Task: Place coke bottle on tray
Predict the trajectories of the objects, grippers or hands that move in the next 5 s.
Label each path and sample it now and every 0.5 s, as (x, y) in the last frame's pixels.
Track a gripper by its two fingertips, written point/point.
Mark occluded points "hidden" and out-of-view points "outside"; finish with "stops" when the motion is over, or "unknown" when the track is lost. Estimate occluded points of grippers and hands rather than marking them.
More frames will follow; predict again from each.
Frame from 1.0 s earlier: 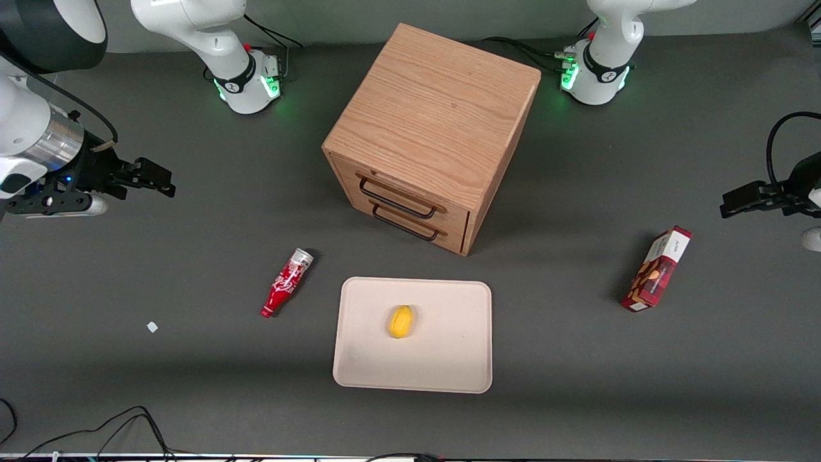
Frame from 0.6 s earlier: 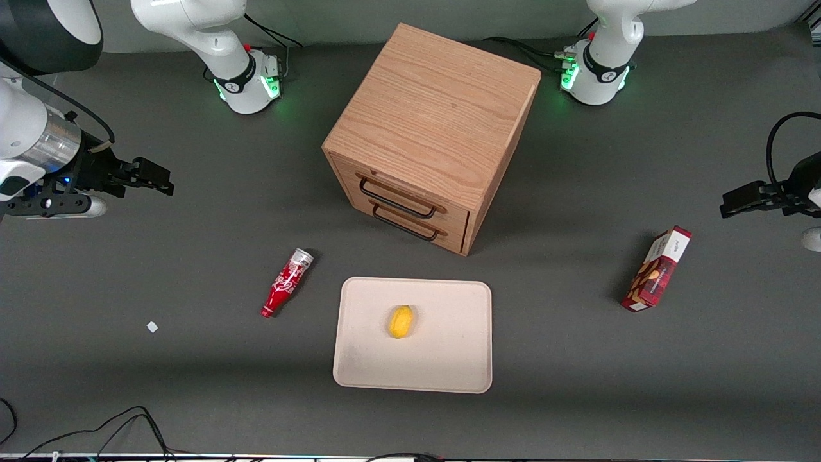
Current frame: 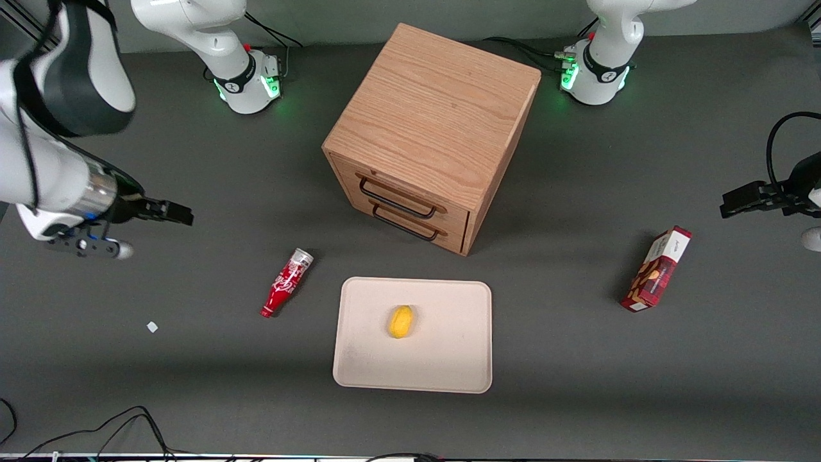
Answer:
red coke bottle: (287, 281) (287, 281) (287, 281) (287, 281) (287, 281) (284, 279) (279, 277) (273, 274) (251, 261) (222, 243) (193, 226)
gripper: (149, 215)/(190, 220) (212, 243)/(244, 258) (253, 260)/(280, 279) (273, 267)/(298, 286) (282, 269)/(306, 287) (282, 269)/(306, 287) (289, 274)/(302, 284) (281, 269)/(296, 279) (231, 239)/(250, 249) (172, 190)/(196, 196) (182, 209)/(206, 214)

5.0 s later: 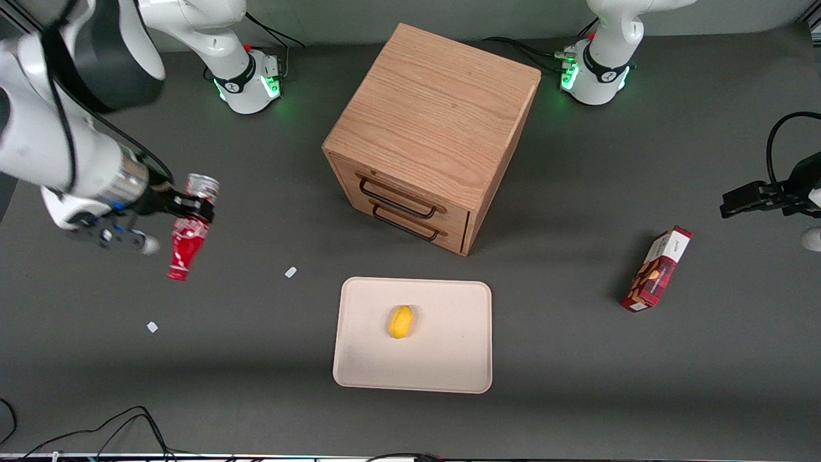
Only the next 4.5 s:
red coke bottle: (191, 225) (290, 292) (339, 329) (347, 333) stops
gripper: (188, 214)/(212, 218) (292, 289)/(314, 292) (338, 320)/(358, 323) (341, 323)/(360, 326) (339, 322)/(363, 324) (332, 323)/(367, 326) (332, 324)/(366, 327) (309, 294)/(346, 299) (207, 233)/(249, 233) (130, 208)/(175, 208)

